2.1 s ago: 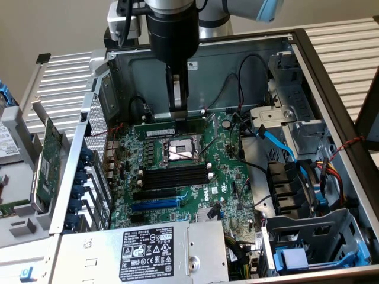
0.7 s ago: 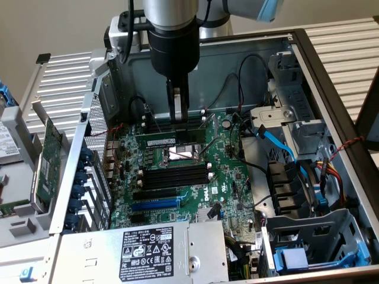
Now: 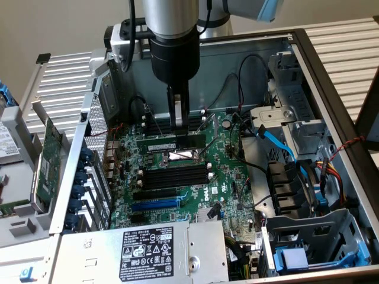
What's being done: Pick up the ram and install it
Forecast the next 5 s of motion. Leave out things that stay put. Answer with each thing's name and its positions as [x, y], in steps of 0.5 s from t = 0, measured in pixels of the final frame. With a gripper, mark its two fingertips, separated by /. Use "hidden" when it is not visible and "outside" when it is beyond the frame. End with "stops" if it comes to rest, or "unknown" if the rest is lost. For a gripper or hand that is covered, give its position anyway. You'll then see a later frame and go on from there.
green RAM stick: [172, 144] [171, 148] [171, 150] [171, 151] [171, 151] [172, 153] [172, 157] [172, 159] [173, 161] stops
black two-finger gripper: [182, 143]/[182, 140] [182, 146]/[181, 143] [181, 149]/[181, 146] [182, 149]/[181, 146] [182, 150]/[181, 147] [182, 152]/[182, 149] [183, 155]/[182, 152] [183, 158]/[182, 155] [183, 160]/[182, 157] stops

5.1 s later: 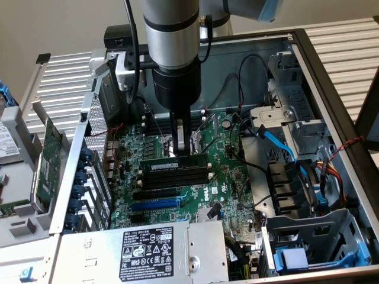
green RAM stick: [174, 163] [175, 165] [174, 166] [174, 166] [174, 167] [174, 168] [175, 169] stops
black two-finger gripper: [184, 162]/[184, 159] [185, 164]/[184, 161] [184, 165]/[184, 162] [184, 165]/[183, 162] [184, 166]/[183, 163] [184, 167]/[183, 164] [184, 168]/[183, 165] stops

